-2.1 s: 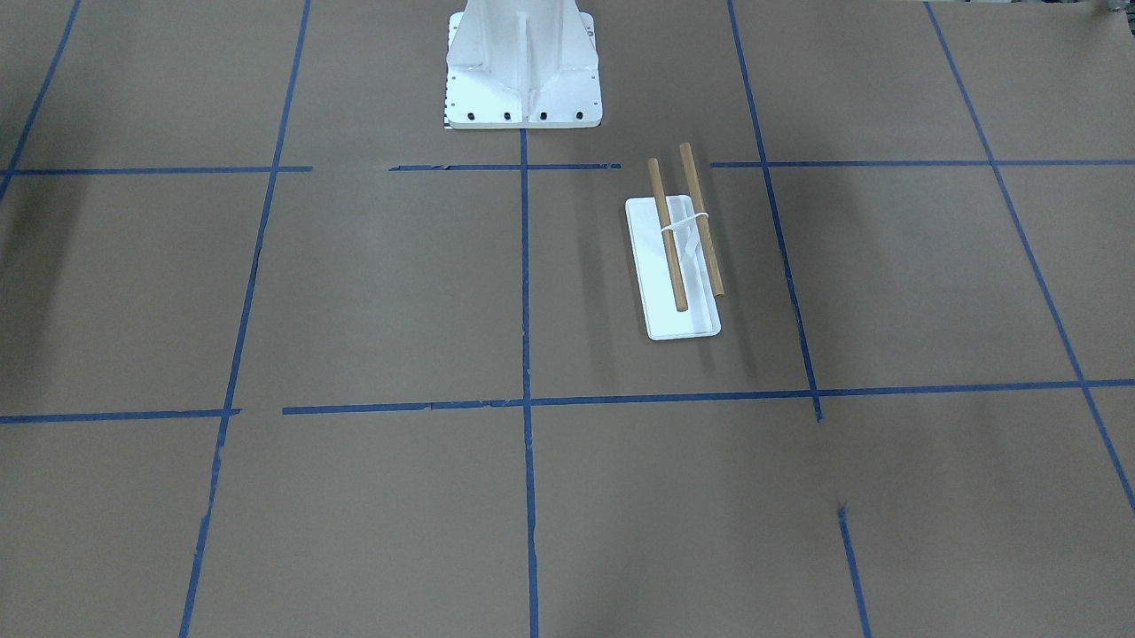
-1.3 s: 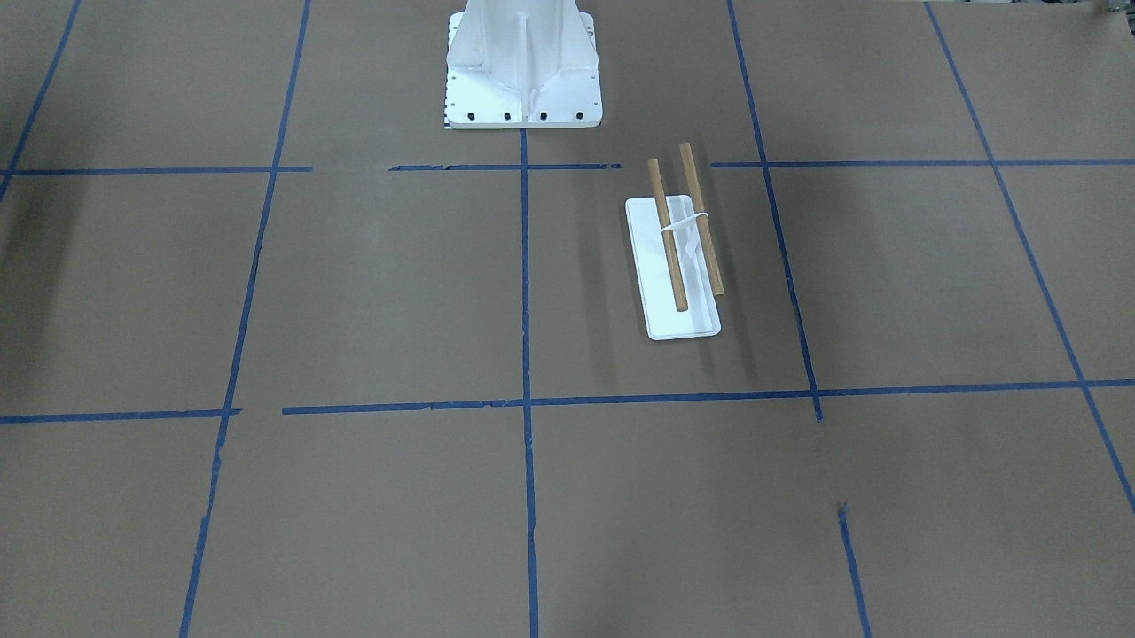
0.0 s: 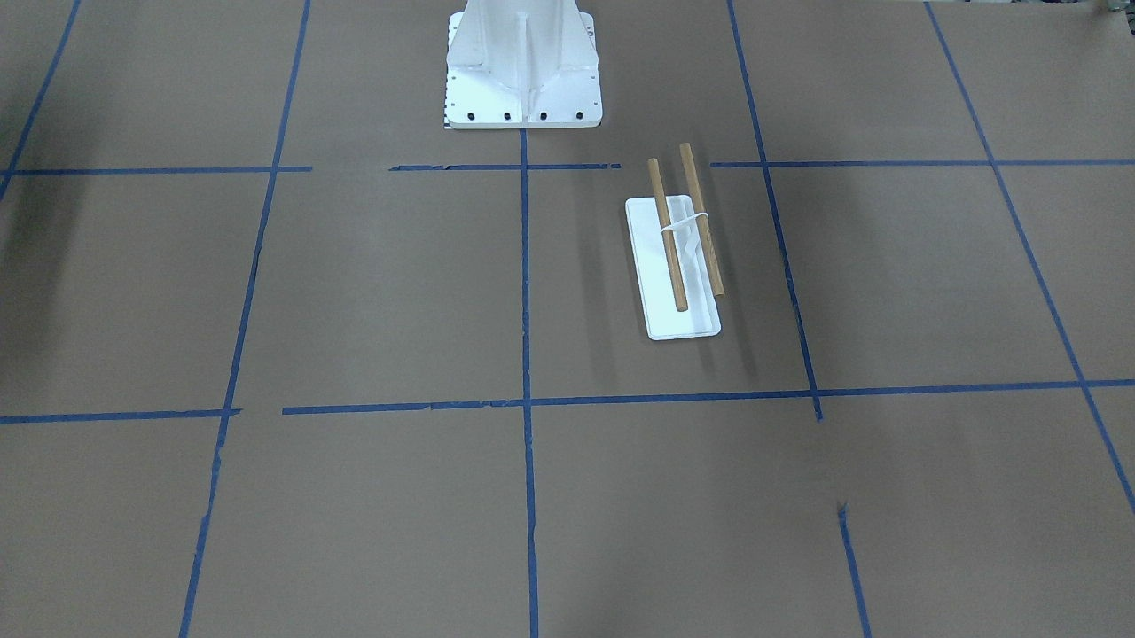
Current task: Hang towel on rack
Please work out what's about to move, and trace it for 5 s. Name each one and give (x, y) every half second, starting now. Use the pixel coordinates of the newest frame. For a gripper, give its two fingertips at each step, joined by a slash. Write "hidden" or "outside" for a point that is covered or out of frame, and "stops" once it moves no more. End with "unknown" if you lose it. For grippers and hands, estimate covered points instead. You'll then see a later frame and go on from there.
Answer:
purple towel: hidden hidden hidden hidden hidden hidden hidden (23, 238) (111, 272) (285, 257) (459, 243)
robot's left gripper: outside outside outside/(1133, 218) outside/(1131, 218) outside/(1129, 217) outside/(1129, 217) outside/(1130, 218) outside/(1121, 221) (1108, 259)/(1052, 246) (929, 271)/(874, 267) (753, 242)/(708, 255)
robot's right gripper: outside outside outside outside outside outside outside outside (36, 220)/(35, 221) (296, 190)/(295, 190) (486, 162)/(485, 162)

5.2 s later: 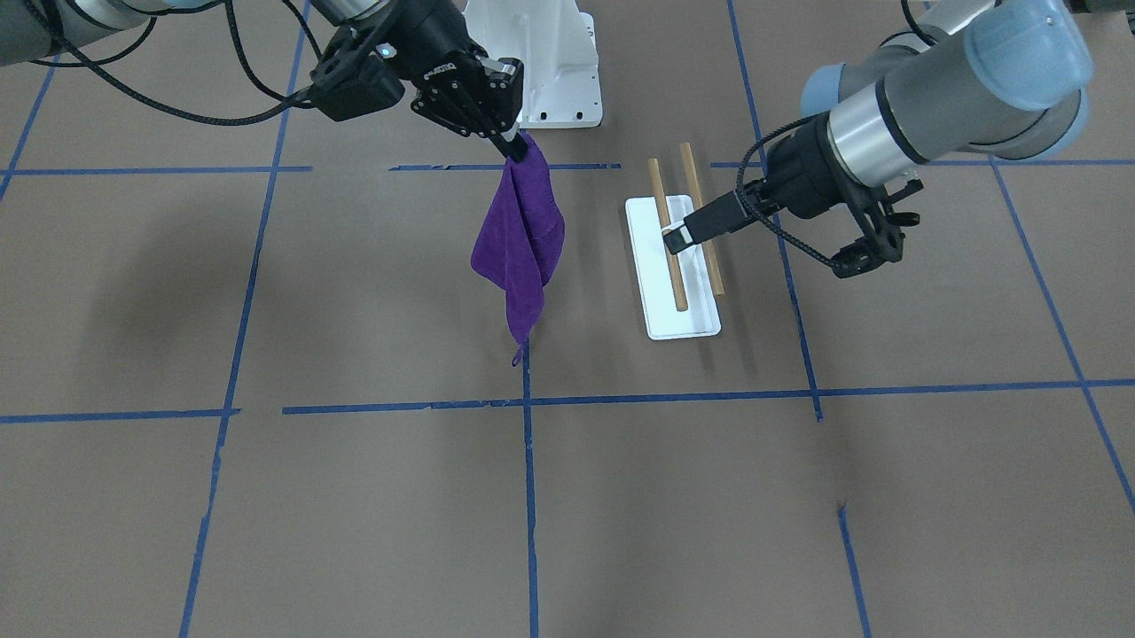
purple towel: (520, 237) (548, 231) (553, 232) (555, 230) (555, 234) (555, 243) (571, 240) (588, 237) (621, 234) (672, 229) (689, 232)
robot's left gripper: (714, 229)/(670, 245) (634, 195)/(590, 214) (607, 183)/(566, 200) (598, 185)/(564, 199) (574, 190)/(573, 190) (573, 187)/(572, 188) (563, 179)/(562, 179) (568, 148)/(567, 148) (695, 172)/(695, 172) (791, 184)/(790, 184) (833, 193)/(832, 193)
robot's right gripper: (519, 159)/(518, 159) (557, 152)/(556, 152) (561, 148)/(559, 148) (560, 142)/(559, 143) (561, 142)/(560, 142) (557, 143)/(553, 144) (492, 128)/(441, 141) (399, 158)/(342, 168) (371, 175)/(313, 183) stops

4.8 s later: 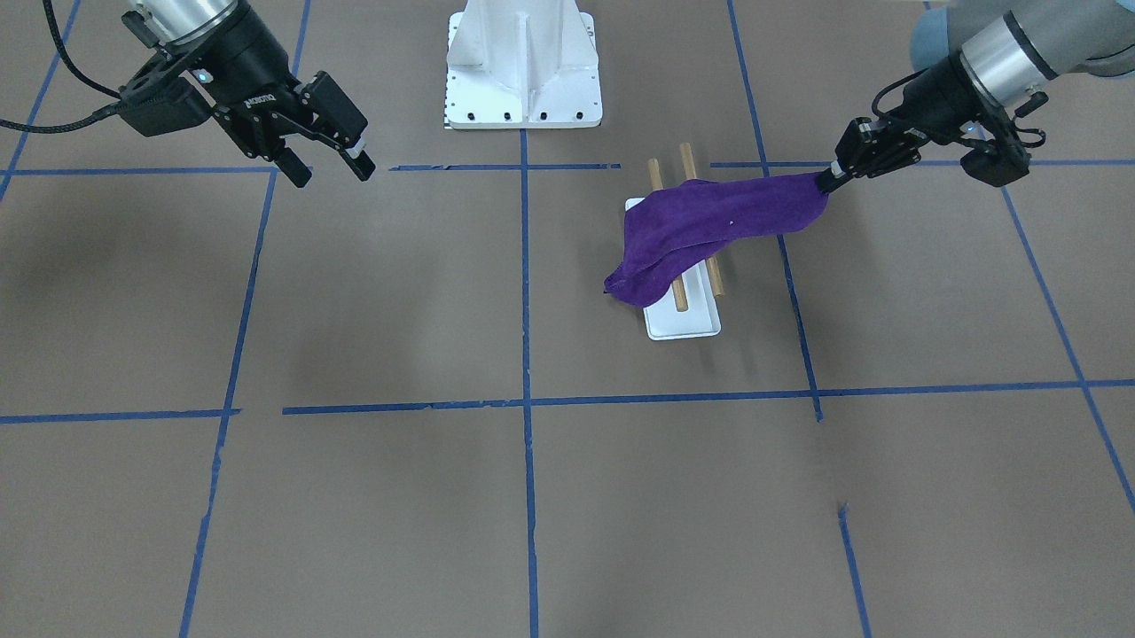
purple towel: (699, 227) (678, 237) stops
robot's left gripper: (818, 189)/(817, 189) (840, 201)/(838, 201) (873, 218)/(841, 209) (955, 253)/(911, 236) (1114, 285)/(1052, 263) outside outside outside outside stops
robot's right gripper: (367, 179)/(309, 186) (369, 176)/(311, 184) (362, 180)/(303, 187) (226, 217)/(160, 224) outside outside outside outside outside outside outside

